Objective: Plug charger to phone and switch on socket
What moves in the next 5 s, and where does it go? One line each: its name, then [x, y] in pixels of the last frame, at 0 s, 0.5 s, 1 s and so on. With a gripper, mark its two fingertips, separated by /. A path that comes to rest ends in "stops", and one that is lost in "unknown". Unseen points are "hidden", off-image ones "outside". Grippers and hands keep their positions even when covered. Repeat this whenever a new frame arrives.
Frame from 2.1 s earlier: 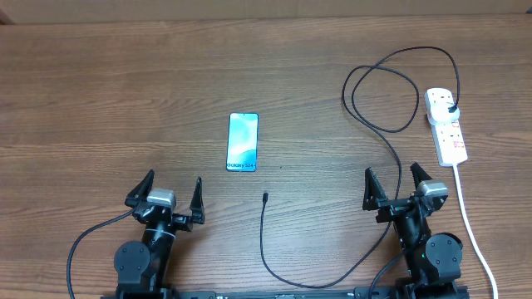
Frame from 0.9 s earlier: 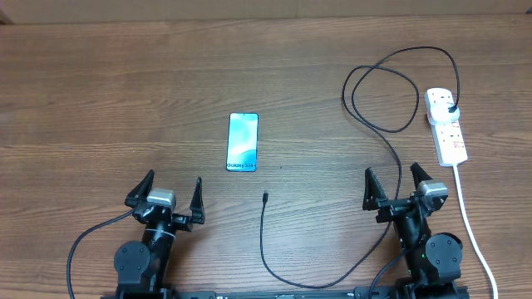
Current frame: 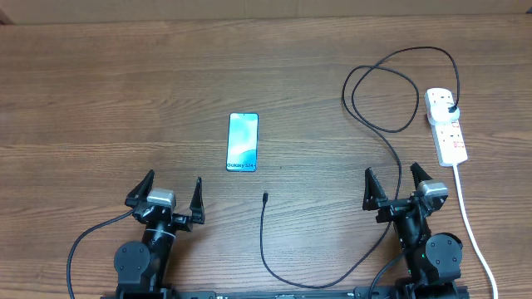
robot's left gripper: [154, 172]/[198, 179] [154, 172]/[198, 179] [154, 172]/[198, 179] [155, 169]/[200, 177] [140, 162]/[192, 176] [152, 113]/[200, 122] [185, 107]/[217, 96] [218, 124]/[218, 124] [209, 127]/[248, 126] [219, 127]/[257, 128] [222, 133]/[258, 133]

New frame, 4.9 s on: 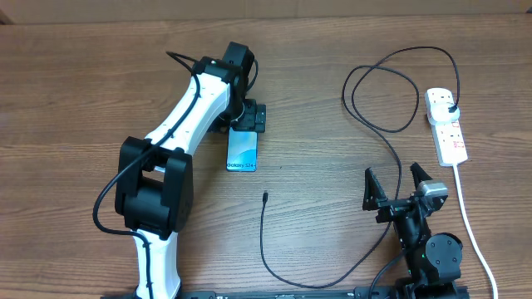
blue-screen smartphone: [243, 142] [243, 142] [243, 142] [243, 142] [242, 145] [237, 157] [236, 163] [237, 162] stops
robot's left gripper: [220, 130]/[257, 130] [230, 138]/[266, 140] [221, 138]/[258, 138] [222, 140]/[258, 139] [226, 149]/[257, 148] [219, 168]/[250, 168] [221, 164]/[258, 164] stops

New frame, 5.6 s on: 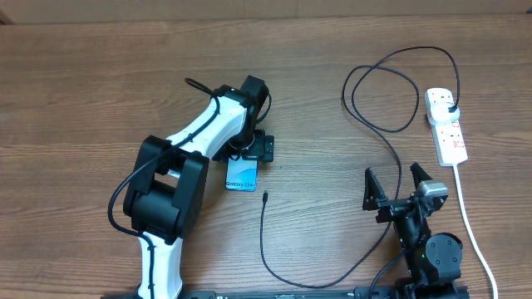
blue-screen smartphone: [243, 161] [243, 161] [243, 161] [243, 161] [245, 162] [245, 163] [248, 164] [264, 154] [280, 150] stops
robot's left gripper: [227, 160]/[264, 161] [225, 156]/[261, 157] [225, 154]/[261, 156] [228, 156]/[262, 159] [230, 155]/[264, 158] [234, 155]/[260, 157] [231, 160]/[255, 162] [259, 149]/[281, 146] [276, 148]/[294, 141] stops

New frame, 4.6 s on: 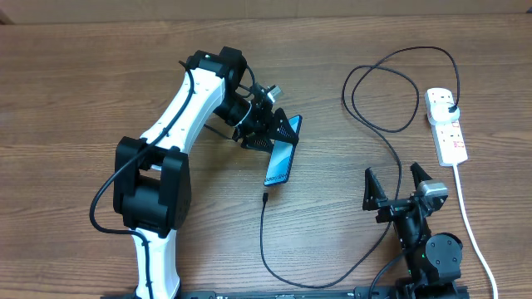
blue-screen smartphone: [283, 150] [283, 152] [284, 149] [286, 146] [286, 145] [287, 146] [291, 156] [295, 166] [297, 174] [288, 179] [288, 187]
robot's left gripper: [277, 149]/[294, 142] [276, 150]/[294, 143] [277, 149]/[295, 141] [279, 144]/[297, 135] [280, 143]/[298, 134] [279, 141]/[296, 132] [269, 124]/[283, 109] [232, 118]/[250, 98] [227, 126]/[253, 112] [209, 129]/[240, 119] [185, 129]/[221, 126]
robot's right gripper: [370, 170]/[412, 165] [367, 172]/[403, 168] [384, 152]/[423, 155] [333, 133]/[357, 140] [280, 159]/[306, 164] [289, 156]/[289, 156] [301, 143]/[301, 143] [306, 172]/[306, 172] [296, 180]/[296, 180] [294, 183]/[294, 183] [296, 189]/[296, 189]

